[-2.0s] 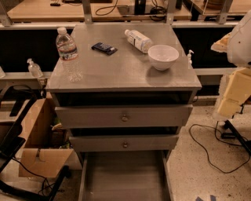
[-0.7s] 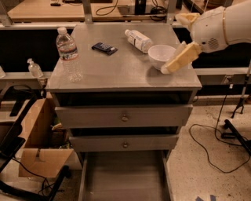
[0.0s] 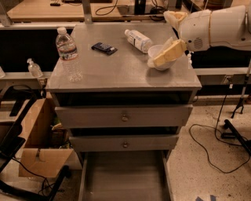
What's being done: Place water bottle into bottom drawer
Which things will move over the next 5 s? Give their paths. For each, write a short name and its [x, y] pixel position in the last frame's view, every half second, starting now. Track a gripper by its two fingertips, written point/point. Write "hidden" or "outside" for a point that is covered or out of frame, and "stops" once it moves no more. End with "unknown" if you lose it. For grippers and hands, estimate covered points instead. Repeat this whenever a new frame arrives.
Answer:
clear water bottle with red-striped label: [69, 56] [69, 56] [69, 56] [69, 56] [69, 56] [69, 56] [69, 56] [67, 56] [65, 56] [63, 53] [64, 51]
robot gripper with yellow fingers: [149, 64]/[165, 13] [126, 55]/[143, 11] [102, 44]/[120, 7] [89, 54]/[106, 18] [76, 64]/[92, 30] [66, 64]/[82, 31] [54, 60]/[69, 31] [48, 52]/[60, 34] [48, 49]/[57, 36] [45, 47]/[56, 33] [44, 44]/[55, 28]

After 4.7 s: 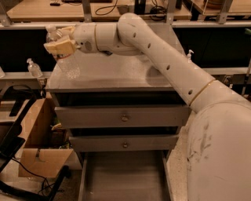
clear water bottle with red-striped label: [63, 53] [65, 50] [67, 67] [84, 97] [91, 111] [98, 124] [110, 149] [115, 156] [118, 161] [122, 166] [124, 168]
robot gripper with yellow fingers: [45, 46]/[55, 31] [44, 44]/[56, 27] [45, 62]/[57, 42] [66, 101]/[73, 78] [76, 118]/[82, 96] [85, 131]/[89, 111] [100, 155]/[102, 139] [106, 162]/[108, 147] [110, 164]/[112, 150] [114, 169]/[116, 156] [115, 171]/[117, 160]

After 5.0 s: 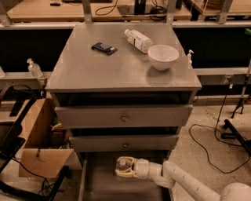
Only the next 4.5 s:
clear water bottle with red-striped label: [124, 168] [120, 169] [117, 170] [115, 170] [115, 170] [114, 170] [114, 170] [114, 170] [113, 171] [112, 172]
robot gripper with yellow fingers: [115, 171]/[117, 160] [112, 172]/[114, 161] [109, 172]/[111, 162] [108, 172]/[110, 162] [107, 172]/[109, 162] [107, 173]/[108, 163] [106, 173]/[108, 163] [106, 172]/[108, 162] [107, 177]/[111, 157] [108, 182]/[114, 154]

